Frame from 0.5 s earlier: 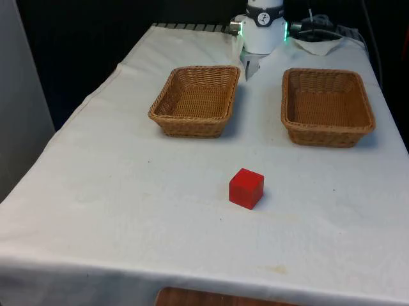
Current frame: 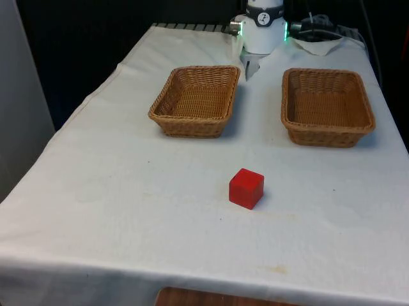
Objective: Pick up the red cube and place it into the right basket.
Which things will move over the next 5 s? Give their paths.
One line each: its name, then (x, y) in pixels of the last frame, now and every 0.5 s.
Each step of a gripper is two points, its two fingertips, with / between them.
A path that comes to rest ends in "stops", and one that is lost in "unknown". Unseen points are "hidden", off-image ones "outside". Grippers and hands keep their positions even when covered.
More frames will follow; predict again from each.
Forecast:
red cube: (246, 189) (246, 189) (246, 189) (246, 189) (246, 189) (246, 189) (246, 189) (246, 189) (246, 189) (244, 188) (248, 167)
black two-finger gripper: outside outside outside (245, 99)/(300, 105) (239, 126)/(291, 136) (234, 143)/(283, 153) (228, 160)/(276, 171) (223, 177)/(271, 189) (221, 186)/(267, 199) (229, 194)/(258, 202) (232, 174)/(261, 181)

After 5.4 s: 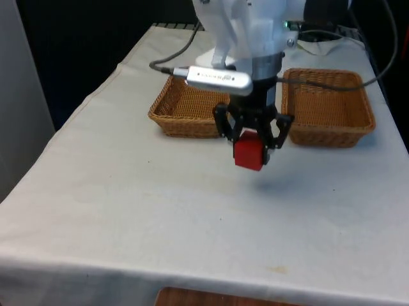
red cube: (251, 150) (247, 121) (242, 95) (234, 88) (227, 81) (218, 76) (203, 79) (199, 89) (198, 98) (198, 103) (198, 103)
black two-finger gripper: (235, 157)/(265, 164) (232, 128)/(262, 134) (227, 104)/(258, 108) (220, 96)/(249, 100) (213, 89)/(241, 92) (204, 83)/(231, 86) (191, 85)/(215, 89) (187, 96)/(210, 99) (185, 99)/(210, 105) (180, 95)/(216, 101) (185, 87)/(224, 91)

